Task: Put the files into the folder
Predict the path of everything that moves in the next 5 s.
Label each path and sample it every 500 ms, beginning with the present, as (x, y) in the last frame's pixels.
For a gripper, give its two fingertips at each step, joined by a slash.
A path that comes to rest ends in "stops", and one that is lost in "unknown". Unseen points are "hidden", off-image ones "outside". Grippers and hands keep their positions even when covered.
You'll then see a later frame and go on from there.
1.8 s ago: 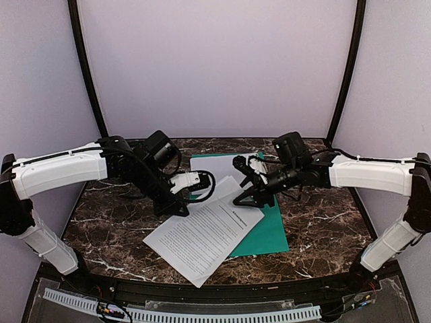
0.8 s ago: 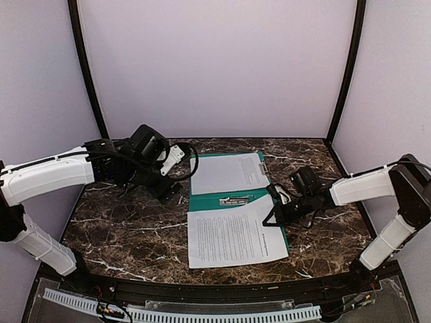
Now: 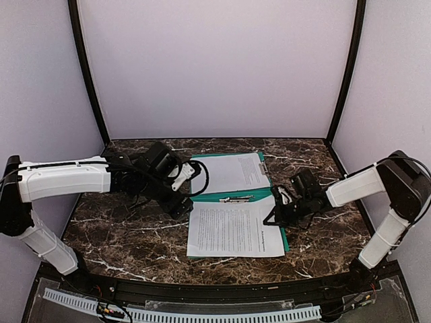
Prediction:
robot's left gripper: (174, 189)/(192, 209) (176, 192)/(193, 211) (177, 194)/(193, 213) (177, 195)/(194, 214) (188, 206)/(204, 222) (210, 228)/(225, 240) (216, 233)/(230, 243) stops
robot's right gripper: (265, 222)/(265, 222) (263, 218)/(264, 218) (264, 218)/(264, 218) (263, 213)/(271, 214) (266, 196)/(283, 196) (252, 193)/(267, 193) (246, 196)/(261, 196) (244, 196)/(258, 197) (241, 195)/(254, 196) (233, 190)/(246, 190) (228, 191)/(240, 191)

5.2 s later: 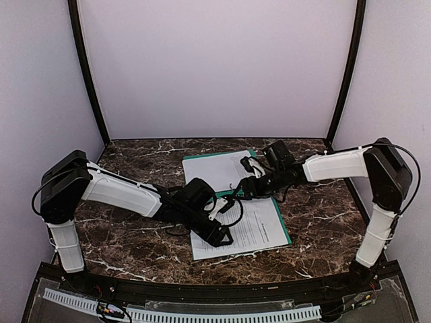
printed white paper sheet: (236, 225) (235, 226) (234, 227) (233, 227) (233, 227) (233, 227) (231, 228) (225, 231) (219, 233) (214, 235) (220, 238)
green clip folder: (231, 200) (230, 200) (228, 199) (228, 199) (228, 199) (228, 199) (228, 201) (227, 205) (226, 209) (225, 211) (227, 212)
robot's left gripper: (218, 233)/(232, 242) (218, 233)/(232, 242) (215, 226)/(230, 236) (214, 184)/(230, 192) (221, 179)/(233, 186) (221, 182)/(229, 186) (222, 183)/(227, 185) (222, 186)/(223, 186) (218, 195)/(219, 196) (218, 196)/(218, 196) (222, 197)/(223, 197)
robot's right gripper: (232, 197)/(245, 196) (239, 206)/(252, 206) (238, 206)/(250, 205) (238, 206)/(250, 205) (238, 206)/(249, 205) (238, 206)/(249, 205) (238, 206)/(249, 205) (238, 207)/(249, 205) (238, 208)/(249, 203) (232, 216)/(244, 209) (227, 249)/(239, 235)

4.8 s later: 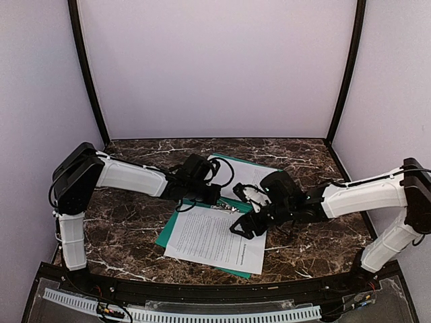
robot's left gripper: (219, 197)/(220, 197) (223, 197)/(224, 197) (224, 198)/(224, 198) (224, 198)/(224, 198) (224, 197)/(225, 197) (229, 198)/(229, 198) (233, 195)/(238, 197) (219, 188)/(235, 194) (189, 222)/(203, 232) (187, 235)/(200, 245) (194, 253)/(203, 267)
robot's right gripper: (231, 230)/(244, 219) (218, 264)/(230, 248) (206, 261)/(218, 245) (201, 260)/(214, 243) (214, 255)/(227, 237) (234, 245)/(250, 232) (244, 239)/(261, 230) (247, 235)/(264, 226) (249, 216)/(268, 212) (248, 218)/(265, 215) (247, 216)/(264, 213)

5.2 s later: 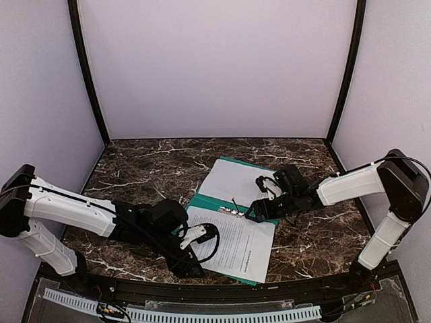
robot's left gripper: (196, 260)/(204, 275) (192, 270)/(200, 285) (189, 261)/(198, 277) (187, 261)/(196, 277) (186, 264)/(194, 281) (179, 256)/(188, 273) (182, 257)/(191, 274) (203, 269)/(208, 287) (223, 278)/(224, 297) (220, 282)/(221, 301) (220, 274)/(223, 293)

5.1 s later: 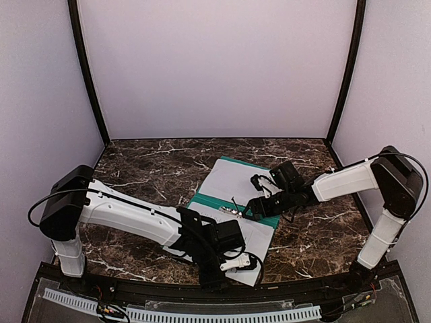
robot's left gripper: (221, 273)/(223, 293) (221, 271)/(224, 291) (226, 269)/(229, 290) (224, 270)/(227, 292) (212, 236)/(221, 253) (211, 213)/(222, 226) (189, 233)/(199, 246) (189, 230)/(200, 243) (188, 230)/(199, 243) (187, 233)/(198, 245) (191, 247)/(200, 262)
robot's right gripper: (243, 215)/(259, 211) (243, 215)/(259, 211) (244, 214)/(259, 211) (244, 214)/(259, 211) (243, 215)/(259, 211) (243, 217)/(258, 213) (236, 202)/(251, 197) (224, 197)/(234, 193) (227, 198)/(232, 196) (231, 199)/(234, 198) (234, 200)/(236, 199)

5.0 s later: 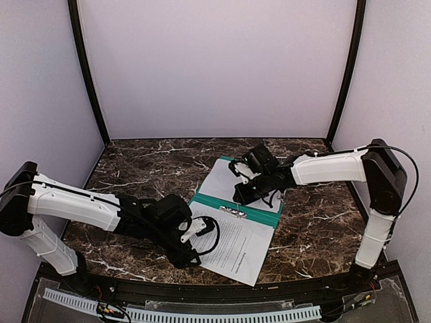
printed white paper sheet: (221, 242) (221, 242) (221, 242) (222, 242) (223, 242) (224, 242) (229, 241) stops
robot's left gripper: (191, 248)/(200, 263) (194, 258)/(200, 274) (196, 270)/(200, 284) (199, 274)/(202, 288) (199, 272)/(203, 286) (199, 272)/(203, 286) (199, 272)/(203, 286) (199, 272)/(203, 286) (201, 267)/(205, 281) (202, 261)/(207, 277) (200, 250)/(207, 268)
robot's right gripper: (234, 200)/(236, 199) (235, 200)/(237, 199) (235, 200)/(237, 199) (237, 200)/(239, 200) (237, 201)/(239, 200) (240, 202)/(242, 202) (242, 204)/(245, 203) (243, 205)/(249, 204) (247, 209)/(255, 206) (245, 225)/(258, 218) (229, 209)/(248, 201)

